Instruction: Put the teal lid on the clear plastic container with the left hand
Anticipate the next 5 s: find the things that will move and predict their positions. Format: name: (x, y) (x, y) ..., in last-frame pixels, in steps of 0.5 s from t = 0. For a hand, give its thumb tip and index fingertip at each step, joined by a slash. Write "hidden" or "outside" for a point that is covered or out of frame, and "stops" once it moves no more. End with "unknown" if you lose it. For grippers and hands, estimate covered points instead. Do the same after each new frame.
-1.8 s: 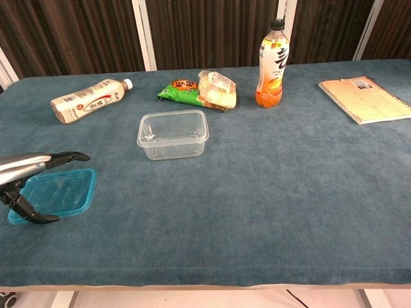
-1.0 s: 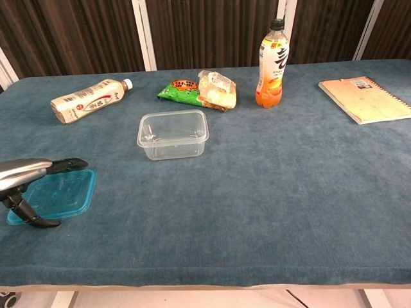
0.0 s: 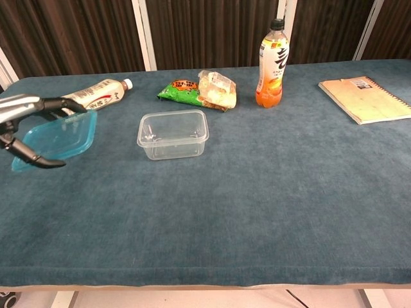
teal plastic lid: (57, 139) (138, 115) (176, 108) (177, 116) (174, 121) (173, 122) (171, 122) stops
left robot hand: (66, 164)/(87, 111) (149, 138)/(165, 89) (189, 129)/(200, 84) (189, 136)/(200, 95) (186, 143)/(198, 102) (184, 144)/(196, 103) (182, 143)/(194, 96) (179, 141)/(192, 92) (178, 140)/(192, 91) (178, 132)/(198, 83) (173, 138)/(195, 100)

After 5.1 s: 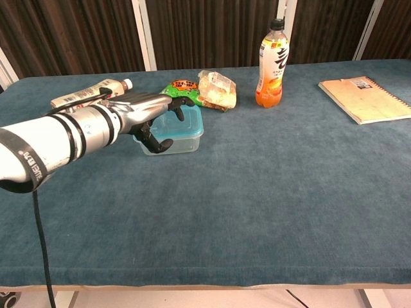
left robot hand: (172, 141)/(194, 105) (170, 148)/(192, 113) (171, 125)/(192, 90) (148, 112)/(169, 90) (149, 117)/(171, 97) (150, 122)/(172, 102) (150, 125)/(172, 105) (149, 127)/(171, 107) (147, 128)/(170, 110) (148, 117)/(171, 95) (139, 121)/(161, 101)

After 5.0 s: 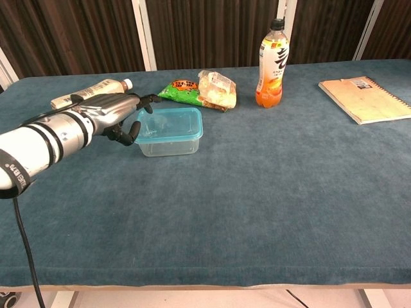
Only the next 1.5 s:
robot's left hand: (145, 117) (145, 131) (140, 145) (149, 98)

